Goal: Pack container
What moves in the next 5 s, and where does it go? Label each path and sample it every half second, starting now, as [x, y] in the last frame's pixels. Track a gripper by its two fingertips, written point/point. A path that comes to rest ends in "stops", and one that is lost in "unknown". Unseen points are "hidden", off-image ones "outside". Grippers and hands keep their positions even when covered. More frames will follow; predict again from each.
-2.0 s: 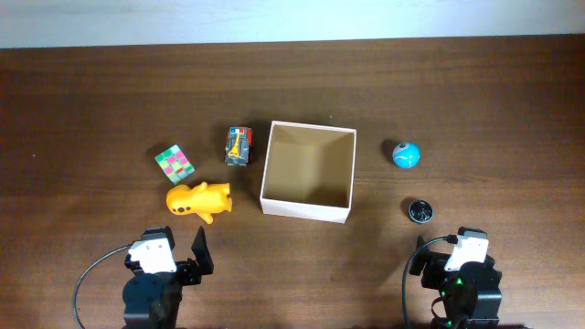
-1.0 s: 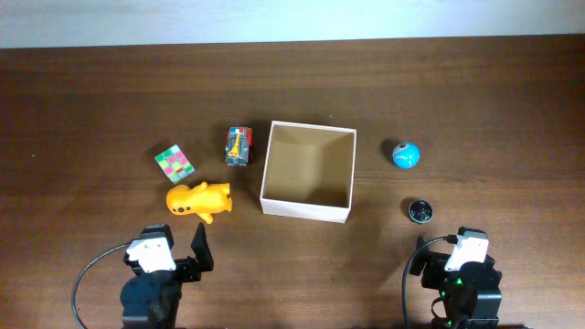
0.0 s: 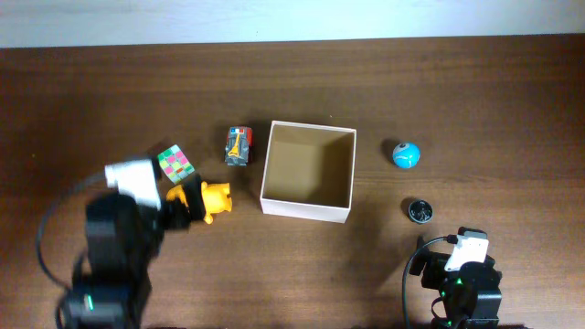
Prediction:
grey and red toy truck: [239, 146] [239, 146] [239, 146] [239, 146] [239, 146] [239, 146] [249, 150] [253, 148] [245, 135] [263, 110] [317, 147]
robot's left gripper: [146, 181]/[196, 175] [144, 129]/[190, 119] [149, 160]/[189, 142] [199, 125]/[237, 131] [217, 137]/[254, 148] [225, 143]/[251, 150] [237, 144]/[264, 153] [245, 144]/[261, 150] [237, 128]/[256, 134] [260, 106]/[281, 112] [310, 144]/[331, 148]

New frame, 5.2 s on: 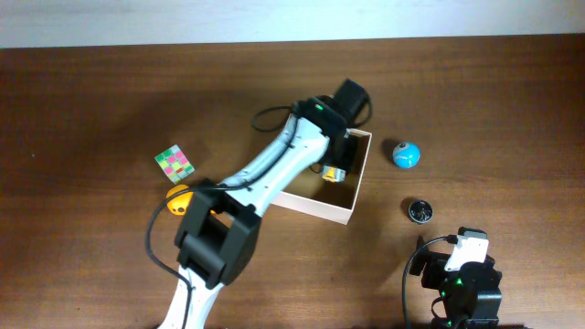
multicoloured puzzle cube: [175, 164] [175, 164] [175, 164] [175, 164] [176, 164] [177, 164] [181, 161] [232, 156] [284, 151] [305, 151] [305, 154]
open white cardboard box: [319, 169] [320, 169] [320, 169] [320, 169] [320, 169] [320, 169] [320, 169] [320, 169] [320, 169] [315, 168] [306, 165]
robot's left gripper: [328, 156]/[348, 160] [329, 163]/[359, 168] [322, 168]/[351, 175] [252, 129]/[296, 137] [171, 142]/[214, 130] [168, 176]/[198, 159] [175, 173]/[195, 162] [198, 138]/[222, 136] [269, 134]/[294, 143] [299, 152]/[320, 162] [282, 146]/[318, 163]

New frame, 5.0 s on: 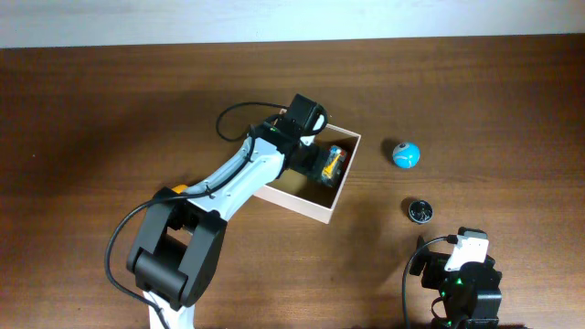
robot's left gripper: [282, 146]/[318, 163] [271, 158]/[310, 170] [269, 118]/[314, 133] [299, 148]/[304, 150] [303, 167]/[306, 168] [287, 158]/[291, 160] [312, 170]/[316, 172] [308, 154]/[312, 156] [302, 146]/[308, 149] [306, 147]/[312, 150] [310, 148]/[318, 152]

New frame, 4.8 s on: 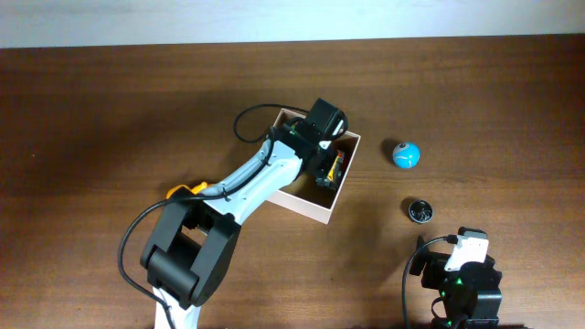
grey and red toy truck: [331, 169] [331, 169] [332, 168] [331, 166] [328, 164] [326, 162] [325, 162] [325, 162] [334, 160] [325, 155] [312, 151]
multicoloured puzzle cube: hidden hidden hidden [291, 140] [287, 139] hidden [282, 139] [282, 139] [287, 143] [277, 146] [263, 149]
open white cardboard box: [306, 165] [306, 165] [306, 165] [305, 165] [301, 163] [299, 163] [299, 163] [299, 163] [308, 164] [302, 163] [291, 161]
robot's left gripper: [313, 154]/[320, 157] [310, 151]/[318, 155] [311, 157]/[318, 161] [305, 146]/[313, 149] [298, 143]/[309, 148] [285, 128]/[306, 136] [235, 146]/[260, 151] [251, 162]/[265, 165] [263, 174]/[269, 173] [269, 175]/[273, 173] [243, 184]/[247, 183]

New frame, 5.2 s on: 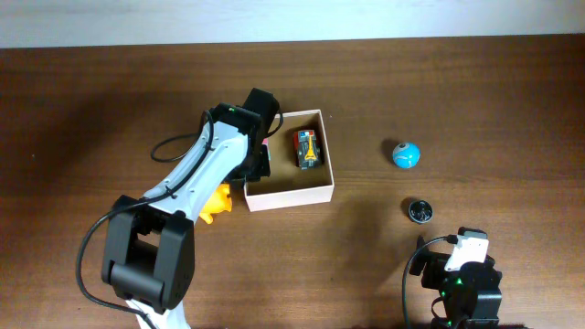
grey and red toy truck: [307, 149] [312, 149] [321, 147] stops
multicoloured puzzle cube: [258, 151] hidden [271, 139] stops
yellow rubber animal toy: [199, 200] [199, 200] [199, 200] [199, 200] [199, 200] [202, 192] [209, 168] [234, 150] [285, 162] [294, 170] [295, 173]
open white cardboard box: [287, 160] [290, 159] [298, 155] stops
robot's left gripper: [238, 178]/[246, 177] [251, 161]/[259, 161] [255, 158]/[264, 158] [233, 153]/[261, 155] [206, 190]/[240, 189] [206, 199]/[232, 197] [213, 198]/[213, 198] [247, 150]/[248, 150] [300, 168]/[301, 168] [289, 167]/[313, 167] [249, 119]/[288, 121]

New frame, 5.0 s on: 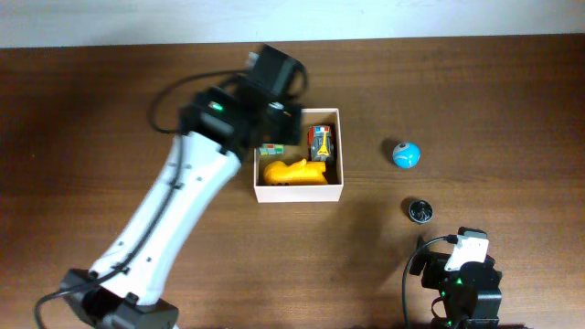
blue ball: [406, 155] [406, 155] [406, 155] [406, 155] [406, 155] [406, 155] [406, 155] [405, 155] [405, 150] [407, 137] [335, 116]
robot's left gripper: [249, 119]/[288, 121] [122, 125]/[174, 109] [113, 130]/[166, 113] stops
robot's right gripper: [420, 239]/[466, 246] [420, 237]/[466, 245] [389, 219]/[430, 203] [401, 184]/[445, 183] [390, 145]/[430, 149] [395, 154]/[432, 157] [395, 162]/[424, 165] [393, 155]/[419, 157] [392, 160]/[414, 162] [396, 138]/[407, 139] [310, 127]/[321, 123]

